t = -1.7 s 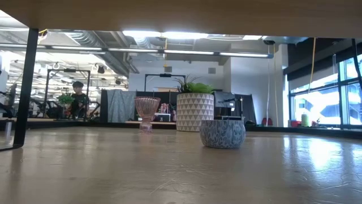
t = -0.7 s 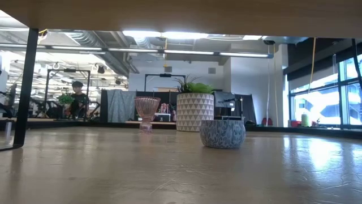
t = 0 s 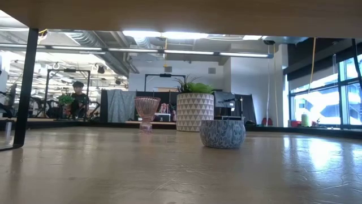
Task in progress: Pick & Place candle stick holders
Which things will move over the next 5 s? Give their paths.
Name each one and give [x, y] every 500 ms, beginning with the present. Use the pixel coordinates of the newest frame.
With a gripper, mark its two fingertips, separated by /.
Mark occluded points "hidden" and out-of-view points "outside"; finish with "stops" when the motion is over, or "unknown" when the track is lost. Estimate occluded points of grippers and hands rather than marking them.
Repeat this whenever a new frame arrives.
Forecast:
right gripper: outside outside outside outside outside outside outside [220, 65]/[225, 75] [222, 82]/[228, 94] [230, 79]/[234, 92] [231, 93]/[238, 102]

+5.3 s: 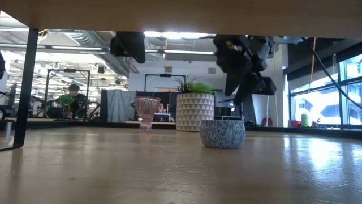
blue-grey marbled candle holder: hidden hidden hidden hidden hidden [229, 110] [213, 65] hidden hidden hidden hidden
left gripper: [140, 63]/[144, 61] [139, 62]/[142, 60] [137, 61]/[141, 59] [136, 61]/[140, 59] [136, 61]/[140, 59] [136, 62]/[140, 60] [137, 64]/[141, 62] [137, 54]/[140, 52] outside outside outside
right gripper: [227, 95]/[236, 105] [229, 106]/[236, 113] [230, 117]/[235, 121] [232, 124]/[235, 126] [235, 125]/[238, 126] [232, 106]/[236, 108] [218, 58]/[223, 60] outside outside outside outside

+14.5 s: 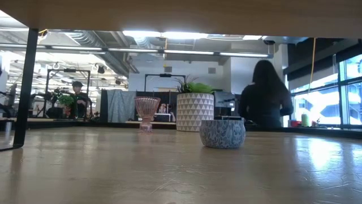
left gripper: outside outside [114, 49]/[117, 47] outside outside outside [122, 54]/[124, 52] [122, 82]/[124, 80] [135, 97]/[137, 95] [139, 105]/[140, 102] [141, 107]/[143, 103]

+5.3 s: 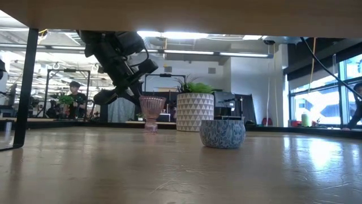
pink ribbed glass candle holder: [152, 113] [157, 113] [164, 113] [182, 113] [190, 114] [191, 114] [191, 114] [191, 114] [194, 104] [199, 91] [203, 80]
left gripper: [143, 108]/[144, 104] [147, 109]/[149, 107] [152, 109]/[155, 106] [171, 107]/[173, 105] [167, 92]/[170, 89] [143, 57]/[145, 54] outside outside outside outside outside
right gripper: outside outside outside [200, 32]/[214, 40] [201, 52]/[217, 59] [199, 74]/[214, 81] [199, 90]/[214, 96] [197, 98]/[210, 105] [200, 89]/[210, 94] [206, 77]/[212, 79] [210, 66]/[214, 67]

